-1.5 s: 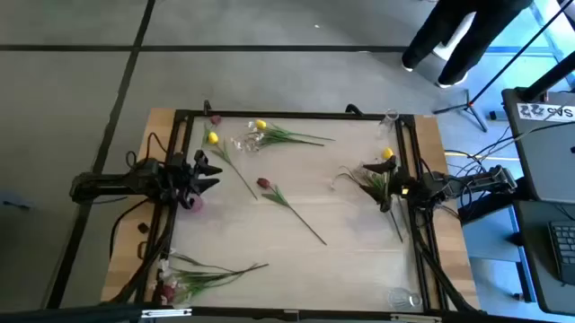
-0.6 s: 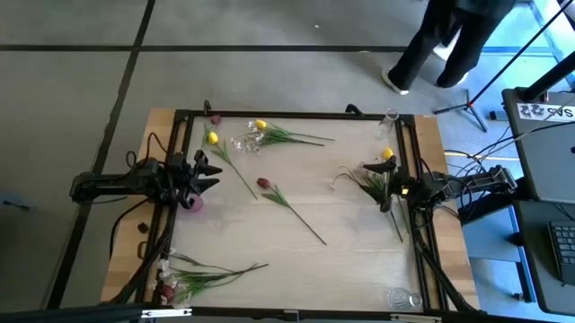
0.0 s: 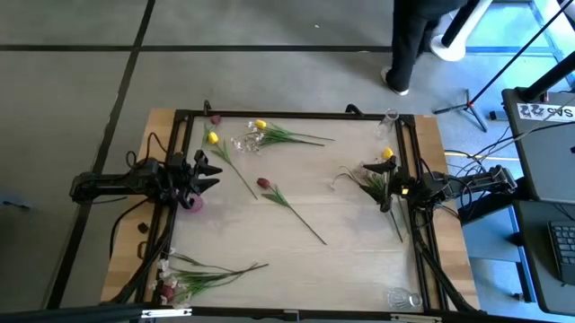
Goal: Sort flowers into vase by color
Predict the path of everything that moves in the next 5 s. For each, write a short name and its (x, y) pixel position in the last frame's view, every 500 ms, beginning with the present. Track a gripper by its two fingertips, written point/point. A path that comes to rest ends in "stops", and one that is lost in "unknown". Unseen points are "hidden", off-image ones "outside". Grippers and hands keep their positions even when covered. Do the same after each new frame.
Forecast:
yellow tulip: (227, 161) (227, 161) (227, 161) (227, 161) (227, 161) (227, 161) (227, 161) (222, 155) (213, 146) (204, 136) (151, 154)
robot's left gripper: (222, 171)/(219, 180) (222, 171)/(219, 180) (202, 153)/(194, 158) (223, 136)/(225, 142) (225, 118)/(233, 120) (211, 141)/(220, 140) (213, 144)/(220, 139) (218, 146)/(221, 145) (236, 124)/(236, 124) (204, 115)/(205, 115) (146, 139)/(146, 140)

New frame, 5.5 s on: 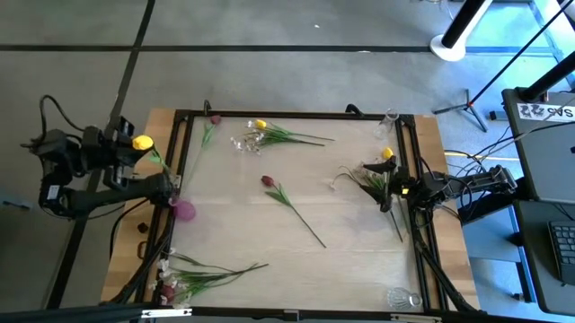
yellow tulip: (155, 159) (153, 162) (151, 165) (149, 168) (148, 169) (157, 177) (162, 182) (163, 184) (170, 183) stops
robot's left gripper: (154, 145)/(154, 146) (143, 154)/(143, 154) (147, 152)/(147, 153) (147, 154)/(147, 154) (145, 154)/(145, 154) (155, 162)/(155, 162) (161, 173)/(160, 178) (159, 172)/(158, 180) (157, 183)/(155, 190) (148, 195)/(145, 200) (151, 217)/(149, 218)

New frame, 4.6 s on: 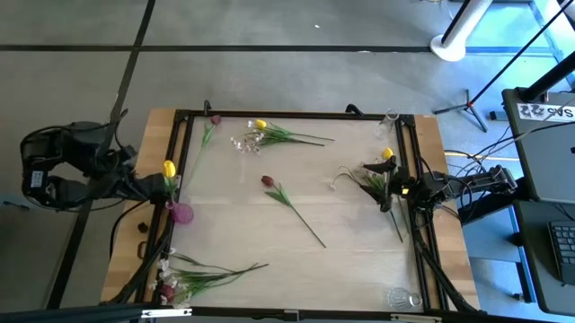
robot's left gripper: (148, 197)/(145, 201) (151, 219)/(149, 219) (141, 197)/(136, 202) (143, 180)/(139, 184) (153, 205)/(151, 211) (161, 198)/(157, 206) (165, 196)/(159, 205) (167, 198)/(162, 207) (171, 195)/(167, 204) stops

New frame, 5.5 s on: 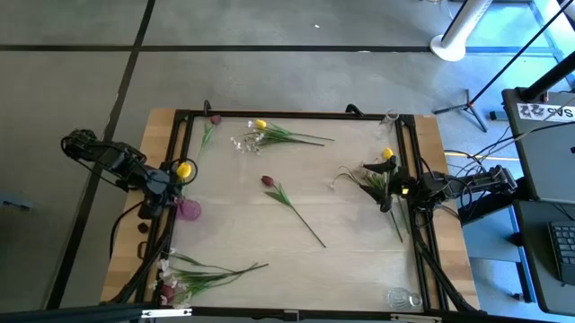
yellow tulip: (181, 181) (184, 180) (187, 179) (189, 179) (189, 179) (192, 179) (196, 180) stops
pink glass vase: (189, 208) (191, 207) (194, 207) (195, 206) (195, 206) (197, 207) (200, 208) stops
robot's left gripper: (177, 196)/(174, 205) (182, 196)/(179, 204) (183, 195)/(180, 203) (184, 194)/(182, 202) (180, 192)/(178, 200) (189, 195)/(187, 204) (187, 193)/(185, 201) (180, 148)/(181, 156) (190, 123)/(192, 128) (240, 108)/(242, 112) (244, 70)/(247, 70)
robot's right gripper: (360, 186)/(363, 167) (360, 186)/(363, 167) (360, 186)/(363, 167) (360, 186)/(363, 167) (360, 186)/(363, 167) (360, 186)/(363, 167) (360, 186)/(363, 167) (360, 186)/(363, 167) (360, 180)/(366, 162) (366, 161)/(379, 148) (366, 162)/(379, 149)

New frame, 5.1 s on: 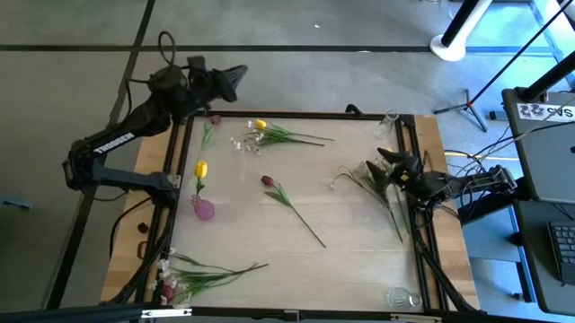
yellow tulip: (287, 132) (287, 132) (287, 132) (287, 132) (287, 132) (287, 132) (287, 131) (280, 121) (239, 90) (216, 82) (209, 86)
white blossom sprig: (268, 140) (268, 140) (268, 140) (268, 140) (268, 140) (268, 140) (268, 140) (264, 139) (256, 140) stops
robot's left gripper: (243, 65)/(246, 66) (224, 43)/(227, 44) (187, 34)/(189, 36) (180, 62)/(180, 63) (185, 68)/(186, 69) (199, 67)/(200, 68) (200, 68)/(201, 70) (181, 72)/(182, 74) (175, 89)/(176, 91) (209, 108)/(205, 121) (228, 106)/(225, 121)
robot's right gripper: (366, 162)/(377, 150) (375, 146)/(379, 134) (319, 142)/(324, 126) (292, 119)/(306, 105) (310, 134)/(314, 127) (312, 136)/(315, 131) (313, 138)/(314, 137) (304, 129)/(305, 129) (273, 116)/(273, 116) (246, 120)/(246, 120) (245, 127)/(245, 127)

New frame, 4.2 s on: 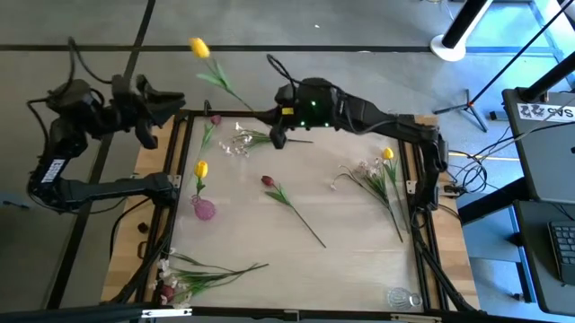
yellow tulip: (220, 80) (213, 84) (206, 88) (204, 92) (199, 98) (168, 113) (155, 130) (168, 143) (171, 153) (166, 160) (171, 165)
robot's left gripper: (185, 97)/(186, 103) (227, 113)/(223, 128) (226, 100)/(224, 113) (215, 98)/(214, 103) (217, 107)/(217, 108) (170, 119)/(170, 119) (163, 136)/(163, 136) (162, 146)/(162, 146) (181, 161)/(181, 161) (173, 166)/(173, 166) (176, 170)/(176, 170)
robot's right gripper: (258, 116)/(258, 116) (245, 127)/(245, 127) (243, 128)/(243, 128) (243, 128)/(243, 128) (242, 133)/(246, 122) (249, 125)/(255, 103) (254, 119)/(260, 97) (255, 122)/(262, 101) (256, 122)/(264, 103) (258, 119)/(268, 101) (258, 118)/(268, 101)

